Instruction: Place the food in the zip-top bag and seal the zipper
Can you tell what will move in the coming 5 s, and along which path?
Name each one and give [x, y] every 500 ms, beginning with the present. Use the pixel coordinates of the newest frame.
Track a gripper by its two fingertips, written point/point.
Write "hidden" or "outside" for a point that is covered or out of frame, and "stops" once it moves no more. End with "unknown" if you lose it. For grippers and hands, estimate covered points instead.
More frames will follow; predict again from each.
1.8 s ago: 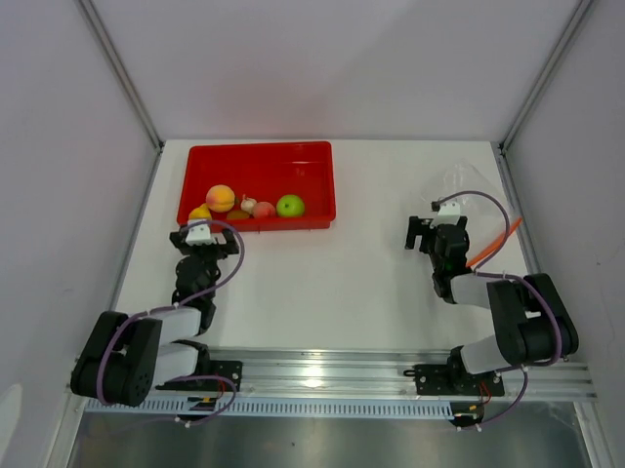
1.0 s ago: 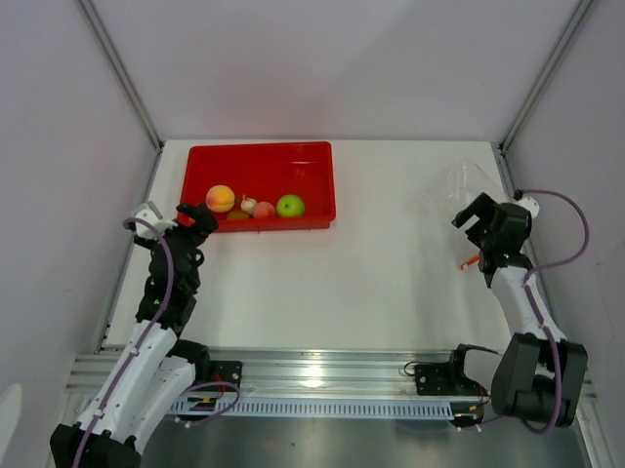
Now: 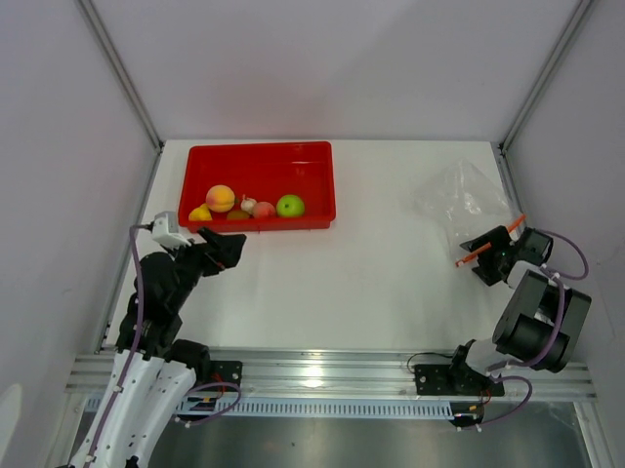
clear zip-top bag with orange zipper: [467, 209] [463, 205] [460, 201] [460, 201] [458, 199] [450, 206] [433, 241] [419, 275] [415, 285] stops
robot's left gripper: [217, 243]/[243, 235] [252, 252]/[271, 254] [282, 269]/[299, 279] [290, 270]/[306, 281] [294, 269]/[309, 281] [309, 277]/[325, 292] [319, 287]/[337, 305] [349, 291]/[370, 317] [375, 283]/[392, 307] [387, 276]/[404, 300] [388, 265]/[399, 278]
robot's right gripper: [462, 244]/[473, 266] [435, 238]/[435, 238] [430, 220]/[440, 230] [443, 235]/[450, 246] [452, 228]/[455, 235] [447, 212]/[447, 212] [424, 223]/[424, 223] [415, 269]/[415, 269] [408, 279]/[408, 279] [406, 275]/[406, 275] [406, 272]/[406, 272]

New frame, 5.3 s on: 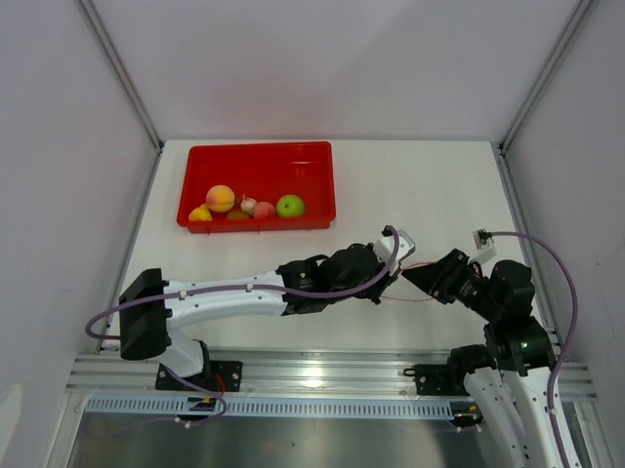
clear zip-top bag with orange zipper: [415, 282] [420, 265] [422, 254] [424, 245] [425, 248] [423, 249] [423, 246] [431, 245] [419, 244] [411, 241] [411, 241]
robot's left gripper: [396, 276]/[396, 276] [394, 260]/[394, 260] [393, 246]/[393, 246] [396, 241]/[396, 241] [398, 244]/[398, 244] [396, 246]/[396, 246] [398, 248]/[398, 248] [391, 254]/[419, 266] [321, 207]/[353, 211] [290, 191]/[324, 189] [278, 193]/[309, 189]
robot's right gripper: [404, 271]/[408, 274] [419, 262]/[430, 268] [432, 271]/[445, 283] [430, 258]/[443, 270] [427, 245]/[439, 257] [425, 248]/[426, 249] [437, 242]/[437, 242] [442, 234]/[442, 234] [419, 228]/[419, 228] [407, 222]/[407, 222] [406, 221]/[406, 221]

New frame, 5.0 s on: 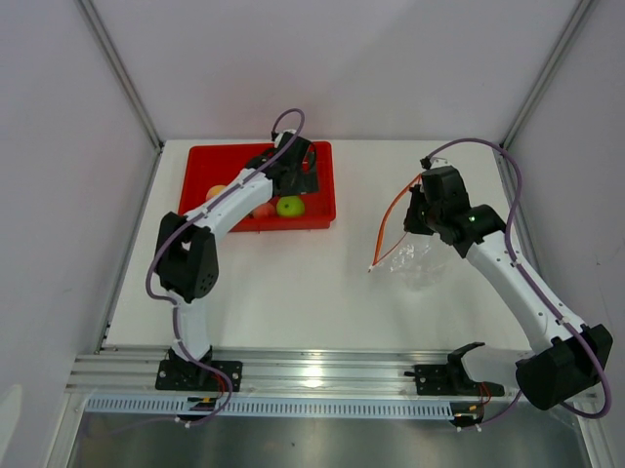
clear zip-top bag with orange zipper: [411, 241] [410, 242] [411, 243] [411, 245] [411, 247] [412, 249] [405, 254] [397, 259] [395, 259] [393, 260] [392, 263]
green apple: [290, 207] [290, 207] [291, 206] [295, 204] [307, 203] [327, 208] [355, 244] [371, 255] [367, 250] [364, 251] [379, 265]
robot's left gripper: [278, 193]/[310, 189] [276, 203]/[306, 198] [277, 212]/[306, 207] [285, 211]/[310, 208] [285, 194]/[311, 189] [317, 208]/[338, 214] [348, 245]/[362, 256] [366, 258]/[381, 265] [359, 257]/[378, 261] [355, 255]/[377, 258] [348, 256]/[374, 263]
robot's right gripper: [406, 221]/[406, 221] [404, 222]/[404, 222] [402, 224]/[402, 224] [401, 226]/[401, 226] [401, 230]/[401, 230] [400, 232]/[400, 232] [390, 238]/[390, 238] [385, 242]/[385, 242] [384, 242]/[384, 242] [378, 245]/[378, 245] [377, 247]/[377, 247]

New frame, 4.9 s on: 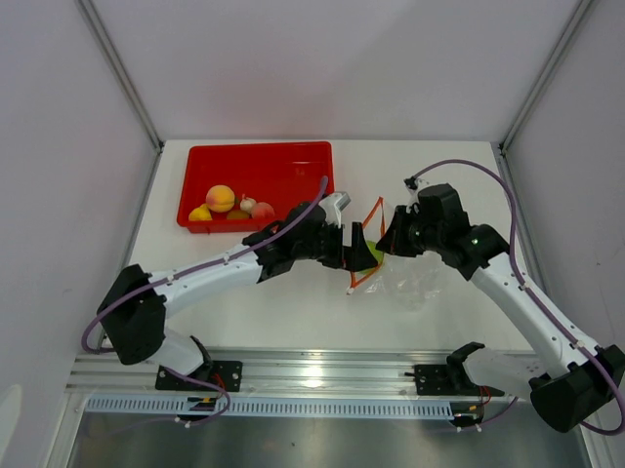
clear zip-top bag with orange zipper: [393, 261] [390, 266] [395, 271] [397, 272] [399, 272] [399, 274] stops
green apple: [367, 256] [408, 285] [415, 293] [420, 295] [421, 295] stops
small reddish peach: [262, 212] [262, 212] hidden hidden [262, 212] [262, 212] [261, 211] [260, 211] [258, 207] [268, 208] [307, 238]
robot's left gripper: [350, 258]/[376, 263] [336, 255]/[362, 263] [306, 241]/[336, 246] [279, 208]/[312, 202] [258, 204]/[289, 197] [248, 212]/[278, 205] [244, 218]/[273, 210] [249, 221]/[272, 213] [250, 216]/[268, 210] [254, 211]/[273, 203] [313, 242]/[323, 246]
robot's right gripper: [377, 246]/[377, 246] [378, 247]/[378, 247] [387, 253]/[387, 253] [390, 256]/[390, 256] [393, 254]/[393, 254] [393, 257]/[393, 257] stops

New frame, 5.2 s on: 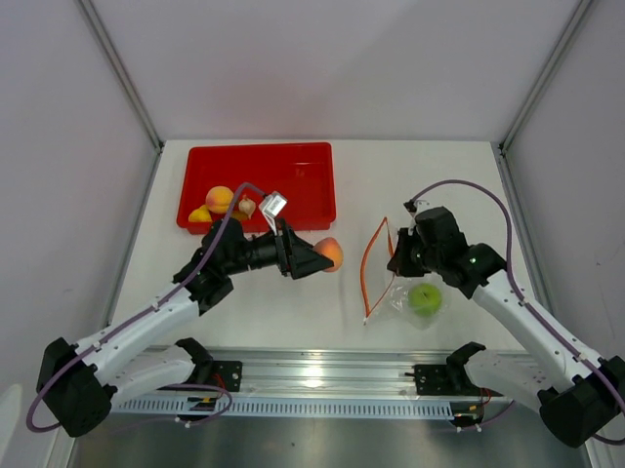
clear zip-top bag with orange zipper: [399, 280] [402, 285] [402, 286] [397, 284] [396, 284] [396, 285] [395, 286] [396, 286] [399, 289] stops
green apple: [425, 299] [422, 301] [421, 302] [424, 306] [424, 307] [426, 307] [426, 307] [428, 307] [431, 309] stops
small reddish peach: [327, 254] [354, 272] [374, 276] [368, 276] [375, 292] [396, 305] [398, 306] [399, 308] [403, 312] stops
robot's left gripper: [326, 255]/[333, 262] [352, 272]/[359, 278] [370, 278]/[378, 283] [363, 277]/[376, 280] [357, 279]/[381, 287] [351, 265]/[375, 275] [293, 233]/[326, 231] [255, 189]/[288, 176] [238, 206]/[264, 191] [243, 213]/[266, 196] [242, 214]/[262, 195]
robot's right gripper: [389, 266]/[389, 266] [384, 269]/[384, 269] [385, 271]/[385, 271] [386, 272]/[386, 272] [385, 272]/[385, 272] [385, 272]/[385, 272] [386, 272]/[386, 272] [386, 272]/[386, 272] [386, 275]/[386, 275] [385, 276]/[385, 276] [385, 280]/[385, 280]

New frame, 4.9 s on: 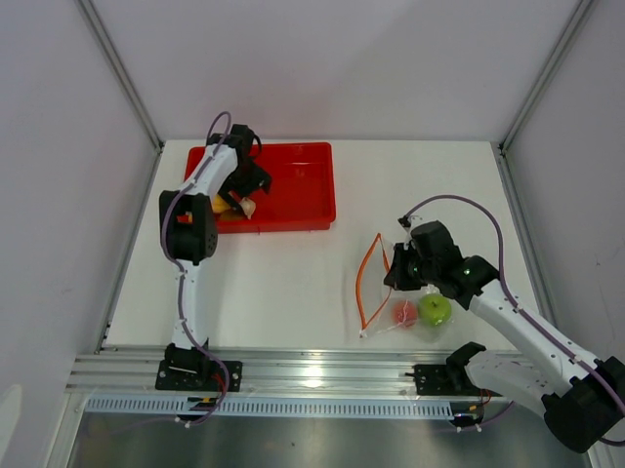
white garlic bulb: [247, 207] [247, 207] [246, 207] [243, 208] [236, 208] [233, 207] [232, 206] [241, 208] [263, 217] [301, 235] [326, 253]
large yellow-orange peach: [220, 200] [218, 199] [218, 199] [218, 199] [216, 198] [213, 195] [210, 192] stops
robot's left gripper: [244, 214]/[265, 195] [241, 217]/[258, 199] [243, 217]/[254, 205] [243, 216]/[250, 208] [243, 214]/[246, 210] [240, 214]/[242, 212] [242, 211]/[243, 210] [246, 209]/[247, 209] [270, 222]/[272, 222] [310, 247]/[311, 246] [336, 266]/[337, 266]
robot's right gripper: [385, 280]/[385, 280] [384, 278]/[384, 278] [383, 277]/[383, 277] [383, 276]/[383, 276] [383, 276]/[383, 276] [382, 276]/[382, 276] [381, 277]/[381, 277] [381, 277]/[381, 277] [379, 274]/[379, 274] stops

